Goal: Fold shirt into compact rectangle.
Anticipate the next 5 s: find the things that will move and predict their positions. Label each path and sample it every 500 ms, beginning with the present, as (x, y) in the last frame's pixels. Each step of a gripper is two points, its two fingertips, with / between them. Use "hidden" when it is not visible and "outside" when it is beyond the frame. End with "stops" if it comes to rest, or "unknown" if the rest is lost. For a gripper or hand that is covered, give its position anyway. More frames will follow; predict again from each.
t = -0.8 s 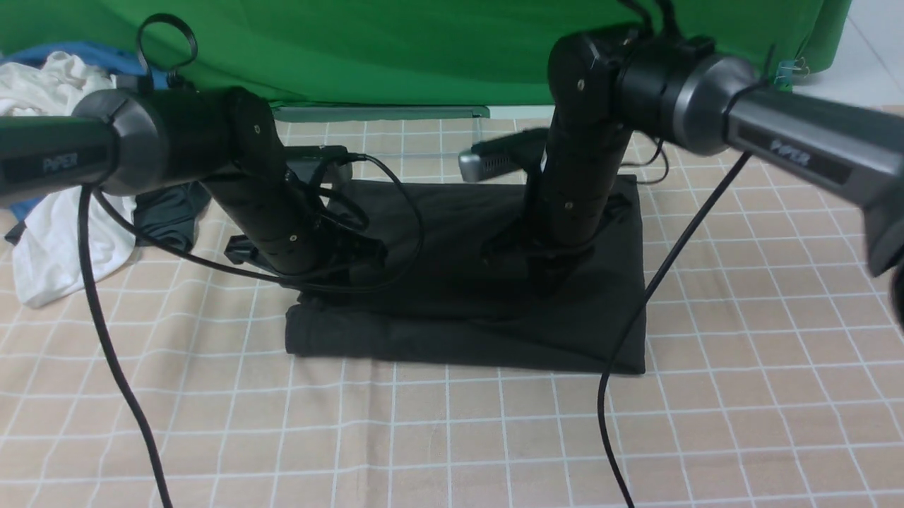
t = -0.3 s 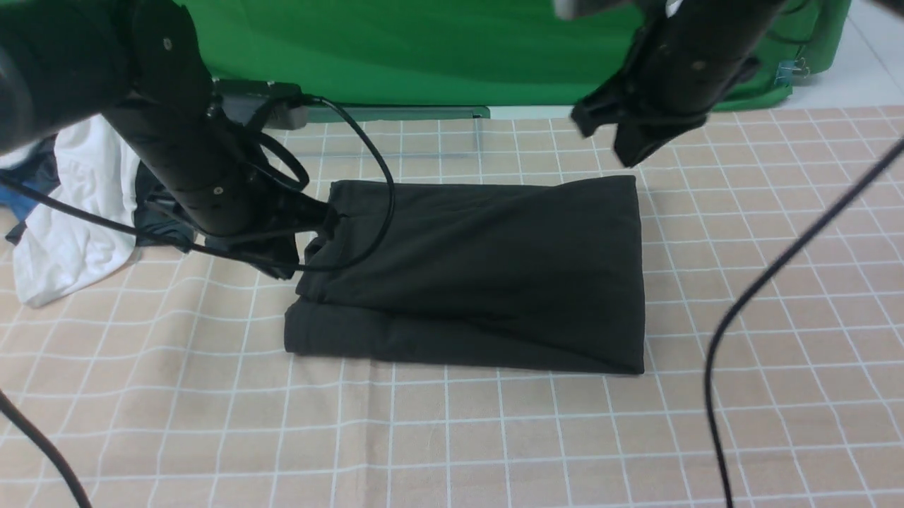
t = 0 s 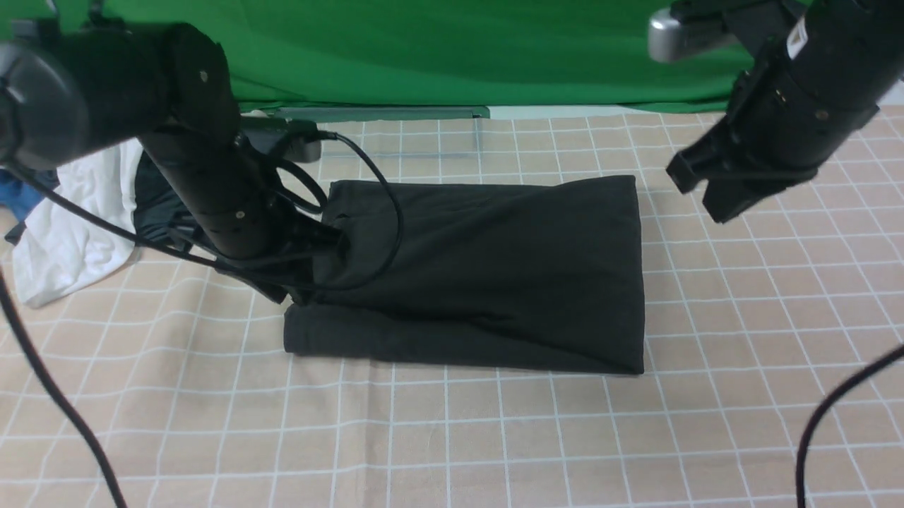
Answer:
dark grey shirt: (473, 275) (477, 276) (456, 298) (443, 316) stops
robot's left gripper: (288, 292)/(305, 295) (302, 332)/(342, 335) (301, 329)/(311, 329) (268, 375)/(285, 377) (234, 337)/(238, 337) (138, 315)/(141, 316) (119, 347)/(122, 347) (106, 322)/(108, 322) (105, 321)/(108, 321) (31, 367)/(34, 367) (43, 431)/(46, 431)
robot's right gripper: (712, 208)/(716, 207) (716, 213)/(720, 211) (716, 212)/(720, 211) (719, 210)/(723, 209) (820, 80)/(825, 78) outside outside outside outside outside outside

